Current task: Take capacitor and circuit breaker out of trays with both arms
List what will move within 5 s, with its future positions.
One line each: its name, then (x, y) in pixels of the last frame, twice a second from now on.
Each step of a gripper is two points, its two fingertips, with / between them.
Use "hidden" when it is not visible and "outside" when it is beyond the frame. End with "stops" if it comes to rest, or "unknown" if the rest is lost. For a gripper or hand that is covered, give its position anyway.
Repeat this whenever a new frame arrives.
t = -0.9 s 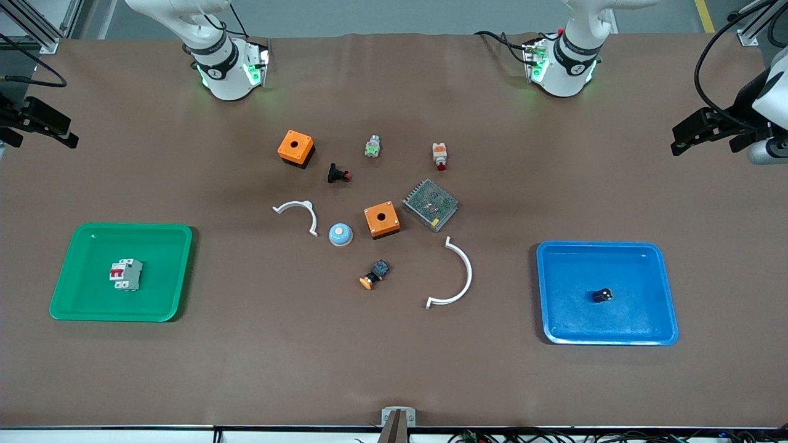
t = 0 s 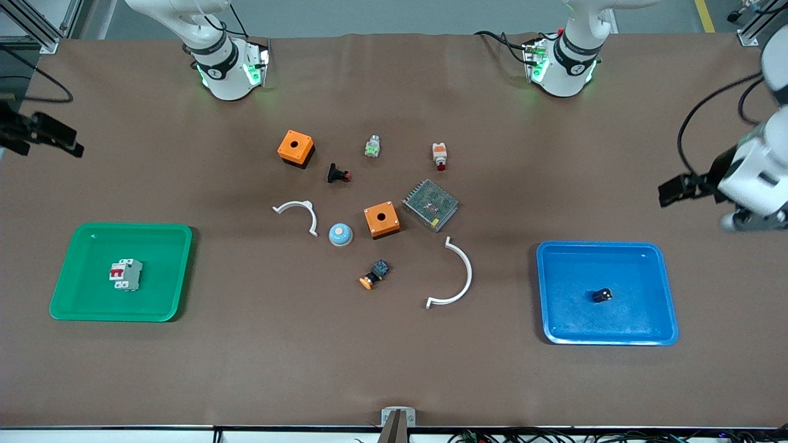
white circuit breaker with red switches: (126, 274) (126, 274) (126, 274) (126, 274) (126, 274) (129, 271) (165, 266) (256, 266) (282, 266) stops
small black capacitor: (601, 295) (601, 295) (601, 295) (601, 295) (601, 295) (601, 295) (604, 296) (585, 284) (488, 260) hidden hidden
robot's left gripper: (662, 204)/(712, 200) (625, 271)/(666, 268) (597, 296)/(629, 293) (593, 297)/(619, 295) (594, 297)/(615, 295) (594, 297)/(611, 295) (602, 301)/(615, 300) (584, 287)/(597, 286) (486, 261)/(499, 257) (433, 252)/(444, 247) (416, 252)/(427, 248)
robot's right gripper: (31, 152)/(80, 154) (68, 237)/(108, 242) (75, 267)/(111, 269) (99, 275)/(132, 275) (117, 277)/(138, 276) (119, 278)/(133, 277) (159, 268)/(173, 267) (256, 265)/(270, 265) (275, 267)/(288, 268) (257, 264)/(288, 269) (192, 248)/(231, 250)

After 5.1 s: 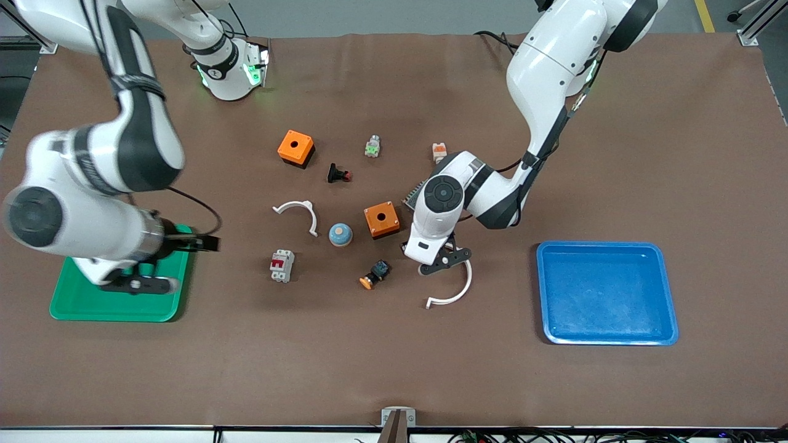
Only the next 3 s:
robot's left gripper: (416, 253)/(427, 248) (424, 270)/(455, 257) (537, 266)/(579, 255) (640, 220)/(690, 214) (694, 176)/(749, 171) (689, 160)/(744, 155) (679, 159)/(733, 155)
robot's right gripper: (177, 245)/(217, 247) (91, 214)/(136, 214) (55, 199)/(101, 201) (42, 187)/(90, 189) (37, 167)/(85, 169) (29, 155)/(78, 157) (33, 156)/(82, 158)

